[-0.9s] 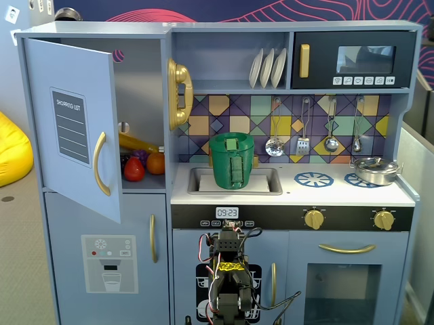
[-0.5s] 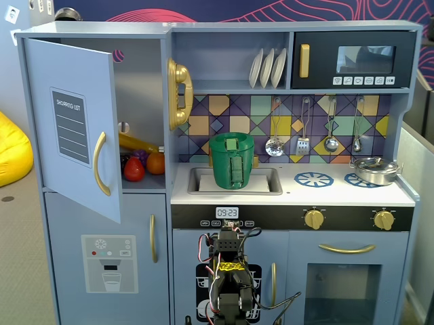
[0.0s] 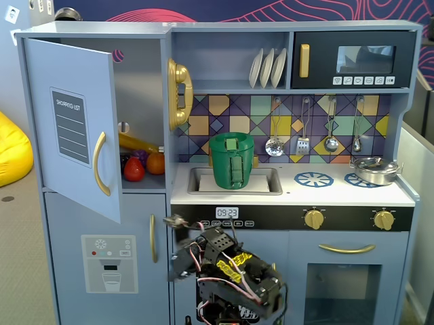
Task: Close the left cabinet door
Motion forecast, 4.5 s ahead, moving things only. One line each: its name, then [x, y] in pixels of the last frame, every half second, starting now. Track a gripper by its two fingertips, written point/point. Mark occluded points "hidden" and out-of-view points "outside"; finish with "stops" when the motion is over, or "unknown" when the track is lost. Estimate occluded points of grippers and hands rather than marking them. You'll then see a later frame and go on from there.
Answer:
blue cabinet door with shopping list: [74, 125] [74, 125] [74, 125] [74, 125] [79, 124] [88, 120] [95, 116] stops
black robot gripper: [169, 280]/[171, 269] [107, 257]/[111, 248] [84, 244]/[87, 235] [62, 231]/[64, 222] [69, 217]/[74, 208] [91, 201]/[96, 192] [118, 188]/[125, 180] [138, 192]/[145, 185] [176, 225]/[181, 217] [216, 257]/[219, 248]

